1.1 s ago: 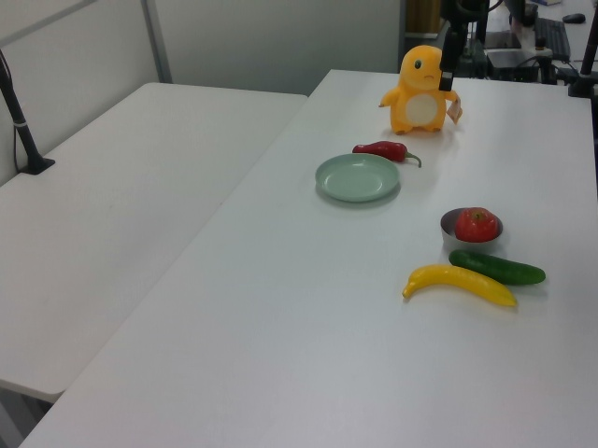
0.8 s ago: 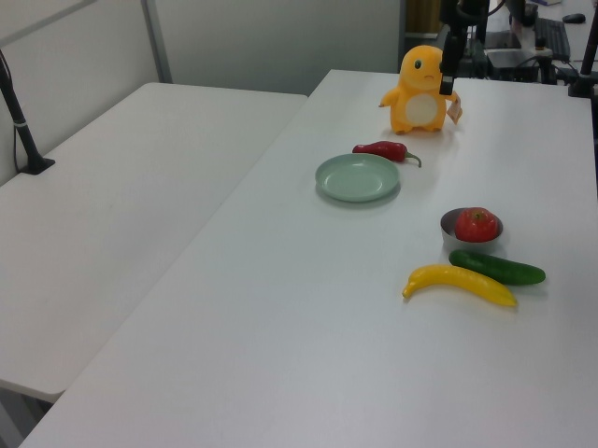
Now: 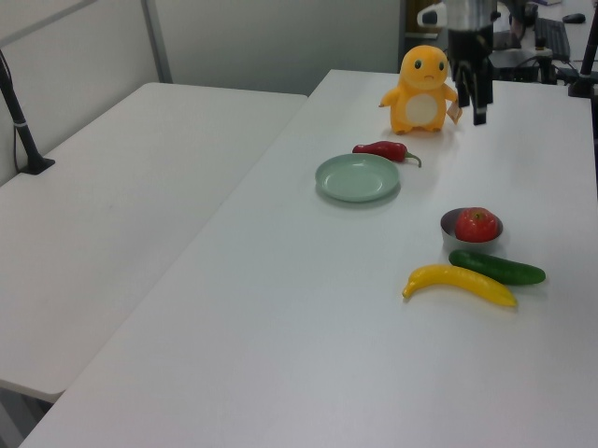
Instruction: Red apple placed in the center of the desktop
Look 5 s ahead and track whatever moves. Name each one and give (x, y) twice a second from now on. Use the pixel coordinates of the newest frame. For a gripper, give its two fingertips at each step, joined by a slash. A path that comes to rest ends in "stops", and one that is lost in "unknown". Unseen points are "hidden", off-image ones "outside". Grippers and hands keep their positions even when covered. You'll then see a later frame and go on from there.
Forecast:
red apple: (477, 227) (477, 227) (477, 227) (477, 227) (477, 227) (476, 226) (472, 206) (463, 155) (441, 127) (419, 152) (397, 187)
gripper: (465, 107)/(478, 124) (486, 155)/(506, 171) (482, 198)/(504, 217) (470, 209)/(491, 231) (471, 214)/(491, 235) (472, 216)/(489, 235) (471, 202)/(487, 219) (461, 139)/(476, 154) (444, 114)/(456, 128) (409, 144)/(415, 159) (400, 178)/(405, 193)

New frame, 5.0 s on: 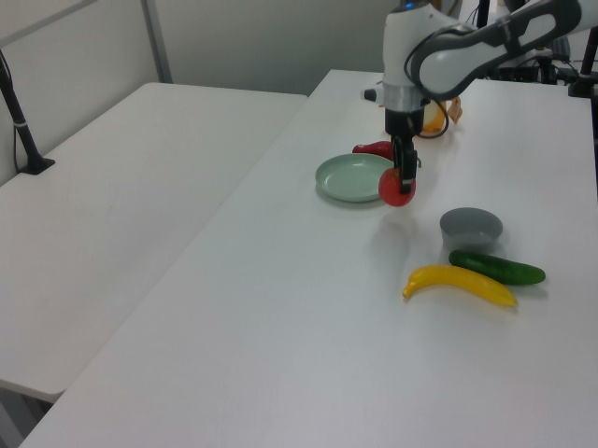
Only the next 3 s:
red apple: (397, 187) (394, 202) stops
gripper: (400, 178)/(405, 193) (397, 192)/(403, 207) (397, 192)/(403, 207) (397, 189)/(404, 208) (395, 182)/(400, 201) (404, 135)/(402, 153) (444, 96)/(431, 113)

